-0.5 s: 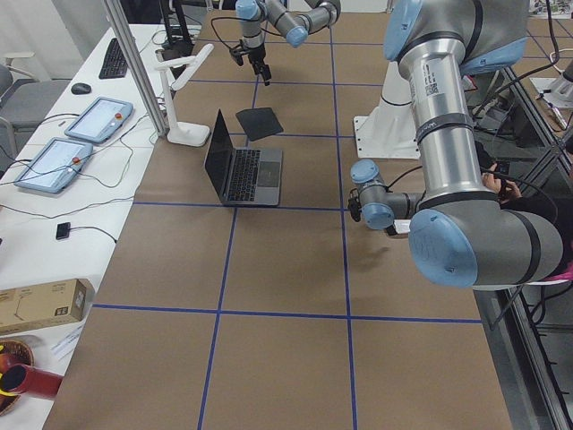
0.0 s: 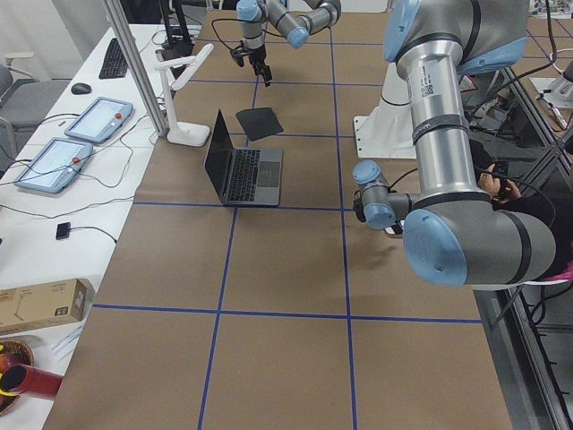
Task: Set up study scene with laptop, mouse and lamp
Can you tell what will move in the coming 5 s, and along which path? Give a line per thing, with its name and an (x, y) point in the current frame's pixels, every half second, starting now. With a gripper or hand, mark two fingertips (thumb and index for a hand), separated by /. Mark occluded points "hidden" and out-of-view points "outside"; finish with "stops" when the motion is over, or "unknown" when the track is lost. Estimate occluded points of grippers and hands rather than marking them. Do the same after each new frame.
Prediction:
white computer mouse: (397, 228) (398, 229) (398, 229) (398, 229) (398, 229) (398, 229) (398, 229) (395, 222) (392, 218) hidden hidden
robot's left gripper: (401, 232)/(396, 214) (404, 233)/(399, 214) (405, 230)/(400, 212) (405, 232)/(401, 214) (405, 233)/(401, 216) (407, 231)/(403, 217) (406, 230)/(403, 217) (405, 225)/(402, 212) (395, 213)/(391, 200) (370, 202)/(367, 187) (338, 178)/(337, 165)
robot's right gripper: (269, 86)/(259, 76) (269, 87)/(259, 76) (270, 88)/(260, 77) (271, 89)/(261, 79) (270, 89)/(260, 79) (271, 90)/(261, 79) (272, 90)/(261, 79) (272, 90)/(262, 79) (274, 88)/(264, 77) (268, 74)/(259, 64) (260, 55)/(253, 45)

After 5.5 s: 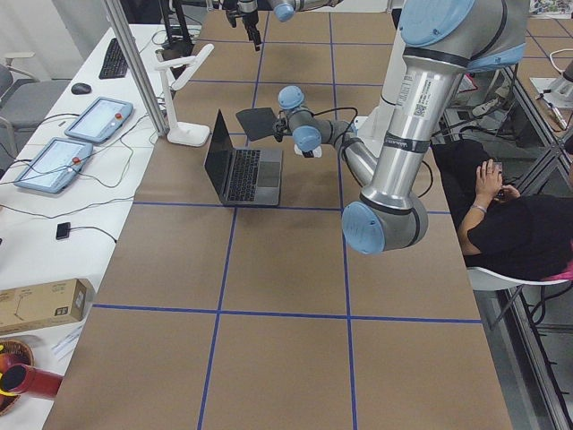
white computer mouse: (308, 150) (289, 132) (271, 117) (258, 111) (253, 113) (252, 116) (252, 121) stops
human hand on the left: (500, 176)/(497, 164) (501, 176)/(496, 162) (501, 176)/(496, 161) (501, 177)/(496, 163) (501, 179)/(497, 169) (502, 181)/(499, 171) (504, 181)/(500, 172) (510, 181)/(507, 172) (527, 177)/(527, 169) (523, 178)/(523, 170) (487, 188)/(484, 179)
robot's left gripper: (311, 156)/(312, 143) (295, 136)/(295, 123) (275, 124)/(275, 113) (261, 118)/(262, 108) (256, 119)/(256, 109) (256, 120)/(257, 107) (261, 123)/(262, 107) (270, 134)/(274, 118) (242, 178)/(254, 160) (201, 260)/(219, 235) (225, 348)/(241, 315)
robot's right gripper: (259, 51)/(253, 41) (261, 50)/(255, 40) (263, 45)/(258, 36) (263, 43)/(259, 34) (263, 43)/(259, 34) (265, 36)/(262, 28) (268, 18)/(268, 11) (282, 5)/outside (283, 4)/outside (285, 4)/outside (291, 5)/outside

